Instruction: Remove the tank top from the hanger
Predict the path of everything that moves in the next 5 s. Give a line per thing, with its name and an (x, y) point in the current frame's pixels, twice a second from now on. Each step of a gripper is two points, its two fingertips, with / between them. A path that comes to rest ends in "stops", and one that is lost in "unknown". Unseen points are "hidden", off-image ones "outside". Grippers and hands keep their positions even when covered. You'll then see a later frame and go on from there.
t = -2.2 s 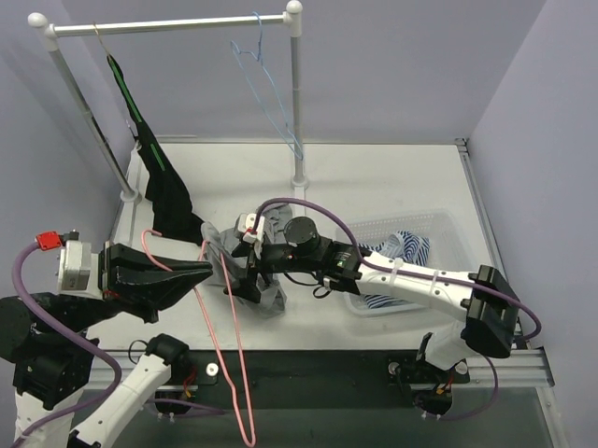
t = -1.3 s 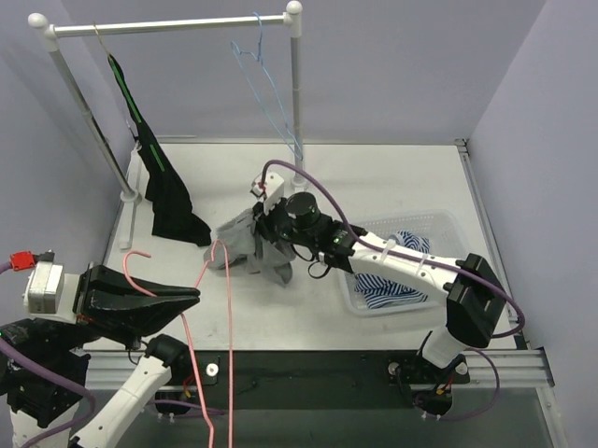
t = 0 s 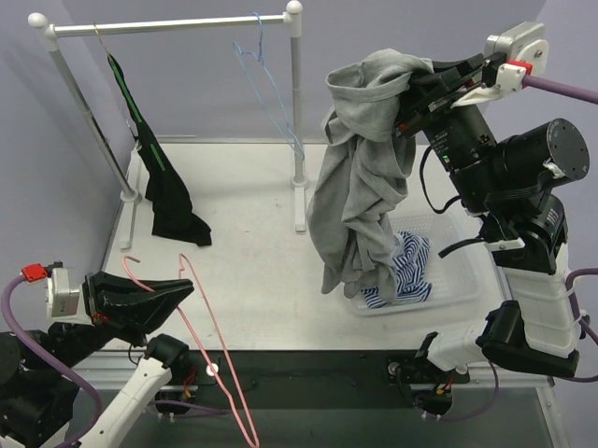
gray tank top: (366, 169) (384, 204) (391, 236) (390, 249) (389, 259) stops
pink wire hanger: (201, 341) (199, 333) (199, 326) (199, 319) (198, 312) (198, 308) (201, 304) (208, 294) (214, 282) (215, 276) (217, 271)
robot's left gripper: (189, 282)/(190, 285) (187, 276)/(189, 279) (188, 266)/(190, 268) (183, 262)/(185, 264) (180, 258)/(182, 260) (180, 255)/(182, 256) (183, 254)/(185, 256) (193, 246)/(195, 248) (199, 234)/(201, 235) (202, 233)/(204, 235) (204, 233)/(206, 234)
robot's right gripper: (379, 55)/(380, 55) (409, 127)/(410, 127) (423, 187)/(424, 187) (420, 221)/(420, 221) (396, 248)/(404, 252) (409, 220)/(424, 226) (399, 260)/(405, 262) (382, 225)/(398, 226) (313, 273)/(324, 264) (272, 312)/(282, 297) (275, 315)/(280, 309)

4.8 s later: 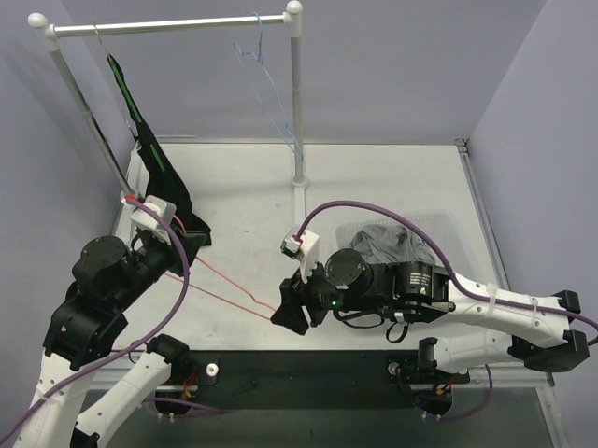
pink wire hanger: (215, 273) (220, 266) (244, 234) (264, 156) (262, 88) (250, 87) (241, 86) stops
black tank top: (168, 184) (168, 184) (168, 184) (168, 184) (168, 184) (168, 184) (168, 184) (168, 184) (168, 184) (169, 178) (169, 169)
green hanger: (134, 110) (134, 110) (134, 110) (134, 110) (134, 110) (134, 110) (134, 110) (134, 110) (134, 110) (133, 103) (133, 92)
robot's left gripper: (203, 233)/(206, 234) (200, 228)/(211, 234) (165, 223)/(201, 238) (151, 249)/(189, 255) (156, 261)/(193, 267) (160, 253)/(196, 260) (148, 213)/(189, 218) (135, 159)/(174, 157) (109, 111)/(143, 105) (131, 111)/(143, 110) (131, 99)/(134, 99)
robot's right gripper: (272, 318)/(282, 305) (279, 309)/(279, 308) (309, 287)/(309, 286) (314, 221)/(314, 220) (298, 151)/(299, 150) (282, 146)/(282, 145) (275, 163)/(298, 154) (290, 228)/(318, 209) (293, 243)/(320, 222) (288, 252)/(315, 229) (287, 253)/(313, 231)

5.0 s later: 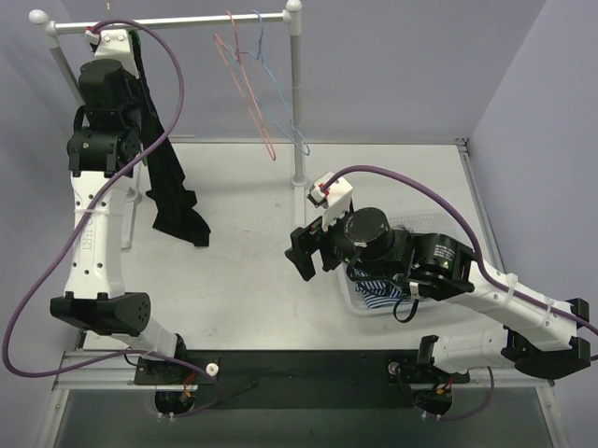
black tank top: (169, 169) (172, 182) (185, 212) (217, 244) (242, 259) (251, 266) (254, 267) (264, 265) (279, 260) (280, 263) (277, 267)
green hanger: (133, 91) (144, 121) (179, 182) (225, 232) (247, 245) (250, 249) (247, 245) (244, 244) (242, 249) stops
robot's left gripper: (130, 98)/(133, 98) (137, 134)/(140, 133) (173, 205)/(175, 205) (216, 256)/(218, 256) (233, 262)/(234, 263) (233, 267)/(234, 268) (229, 266)/(230, 267) (220, 267)/(222, 268) (220, 268)/(221, 270) (224, 272)/(225, 274) (224, 267)/(225, 268)
robot's right gripper: (287, 253)/(313, 231) (285, 254)/(311, 232) (283, 242)/(312, 224) (277, 235)/(305, 225) (295, 222)/(320, 218) (306, 211)/(327, 208) (309, 209)/(310, 209) (350, 170)/(350, 170) (355, 186)/(355, 186) (347, 197)/(347, 197) (339, 217)/(339, 217)

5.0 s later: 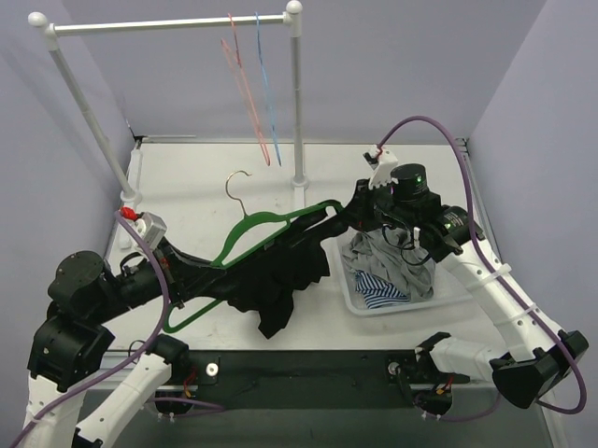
black tank top: (278, 267) (270, 272) (264, 278) (257, 287) (250, 295) (243, 316) (236, 338) (238, 335) (249, 316) (244, 300) (244, 294)
green hanger: (244, 253) (240, 230) (240, 215) (240, 204) (235, 197) (227, 206) (219, 215) (230, 210) (227, 189) stops
robot's left gripper: (224, 267)/(225, 268) (205, 242)/(207, 243) (209, 236)/(211, 238) (210, 224)/(212, 225) (209, 213)/(210, 214) (190, 206)/(192, 206) (199, 224)/(202, 224) (208, 227)/(210, 228) (202, 223)/(203, 224) (200, 228)/(201, 229) (202, 229)/(203, 229)
robot's right gripper: (339, 217)/(339, 217) (339, 234)/(339, 234) (320, 248)/(320, 248) (252, 289)/(264, 254) (219, 284)/(228, 262) (213, 337)/(213, 336) (233, 348)/(233, 347) (241, 351)/(241, 350) (240, 268)/(243, 264) (223, 231)/(237, 219) (223, 210)/(224, 210)

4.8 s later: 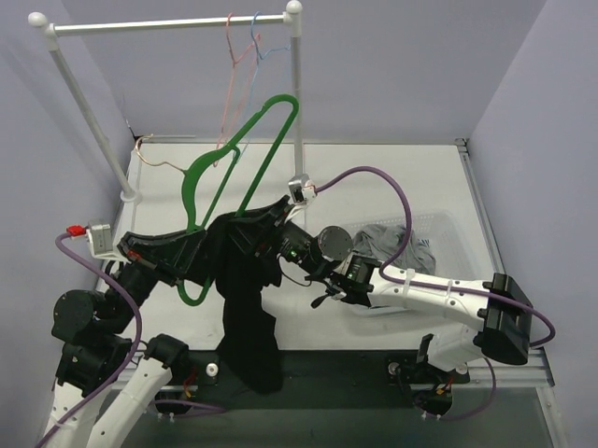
black tank top: (244, 297) (246, 288) (242, 293) (244, 309) (246, 313) (283, 313) (283, 327) (273, 332) (270, 343) (318, 246) (381, 204)
green hanger: (227, 189) (218, 187) (214, 203) (192, 186) (150, 175) (142, 183) (155, 177) (154, 180) (148, 181) (145, 208) (148, 219)
robot's left gripper: (202, 229)/(203, 230) (204, 229)/(208, 233) (211, 230)/(212, 231) (198, 213)/(199, 214) (157, 200)/(159, 200) (147, 209)/(149, 208) (156, 197)/(157, 197) (158, 196)/(160, 195) (155, 195)/(157, 194) (149, 226)/(150, 226) (150, 235)/(152, 235)
robot's right gripper: (221, 219)/(226, 215) (224, 219)/(224, 218) (224, 234)/(225, 233) (240, 289)/(240, 289) (264, 287)/(265, 287) (292, 266)/(293, 266) (289, 312)/(289, 311) (256, 335)/(257, 334) (239, 335)/(239, 334) (307, 203)/(308, 202) (402, 119)/(403, 119)

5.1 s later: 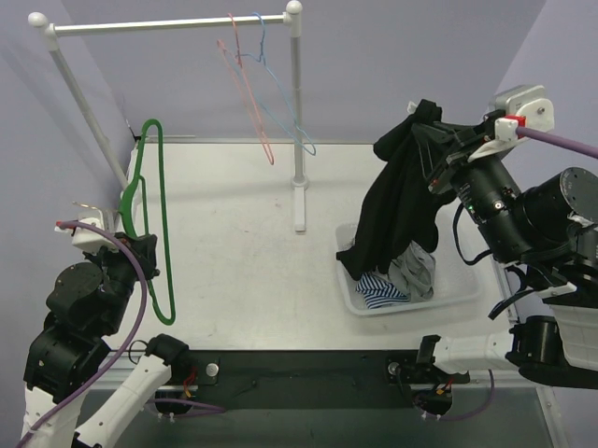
black tank top: (396, 198) (395, 246) (391, 266) (392, 271) stops
green hanger: (149, 220) (150, 220) (156, 221) (171, 222) (184, 210) (182, 165) (181, 121) (177, 93) (181, 83) (189, 78) (188, 80)
robot's left gripper: (151, 236)/(153, 235) (154, 235)/(156, 235) (159, 233)/(161, 233) (174, 232)/(176, 232) (182, 217)/(184, 217) (173, 179)/(174, 179) (176, 127)/(178, 127) (169, 97)/(171, 97) (176, 87)/(178, 87) (183, 83)/(185, 84) (183, 84)/(185, 85)
robot's right gripper: (415, 124)/(417, 123) (413, 177)/(415, 177) (412, 240)/(413, 240) (418, 260)/(422, 263) (409, 227)/(438, 240) (390, 231)/(419, 239) (395, 244)/(421, 248) (395, 245)/(421, 248) (394, 246)/(419, 247) stops

